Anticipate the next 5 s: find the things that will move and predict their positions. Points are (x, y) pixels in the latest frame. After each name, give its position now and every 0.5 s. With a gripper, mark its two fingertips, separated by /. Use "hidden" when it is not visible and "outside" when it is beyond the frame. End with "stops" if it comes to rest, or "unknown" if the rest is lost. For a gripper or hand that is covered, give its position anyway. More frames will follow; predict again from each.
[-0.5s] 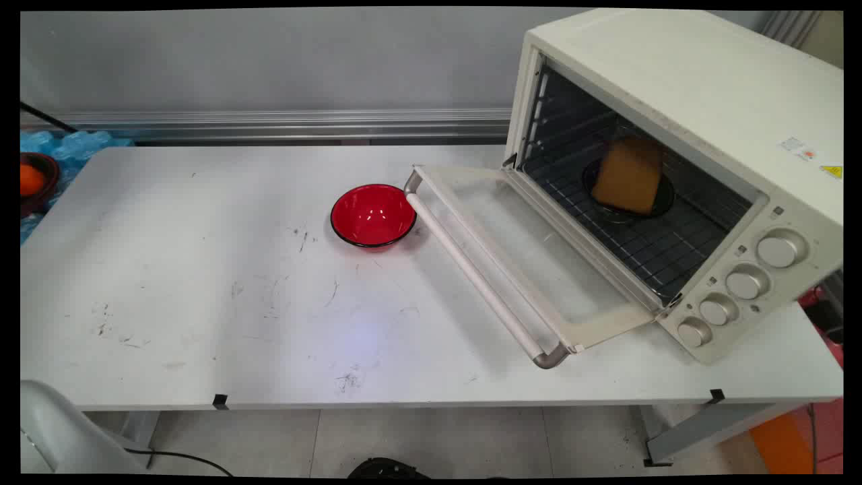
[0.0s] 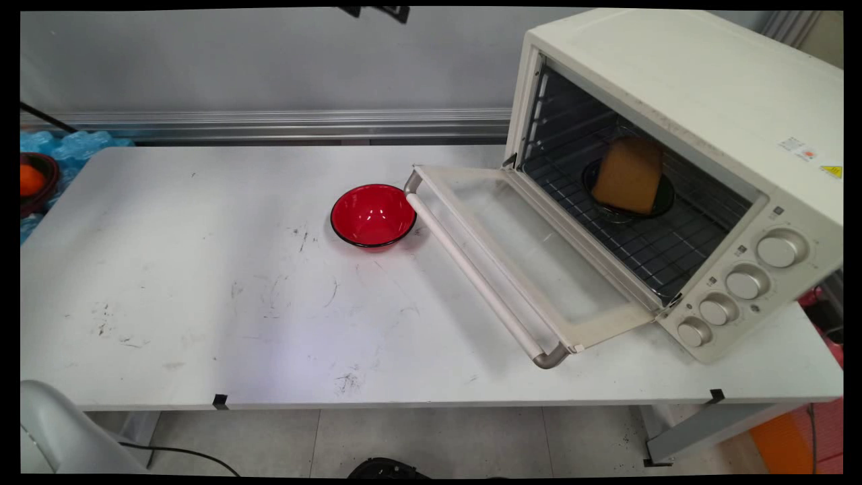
black robot gripper: (403, 22)/(357, 16) (410, 91)/(383, 85) (418, 161)/(410, 154) (426, 226)/(433, 219) (432, 271)/(440, 265) (439, 293)/(446, 286) (449, 301)/(456, 294) (452, 293)/(459, 287) (455, 286)/(462, 279) (459, 279)/(466, 272) (469, 264)/(475, 257)

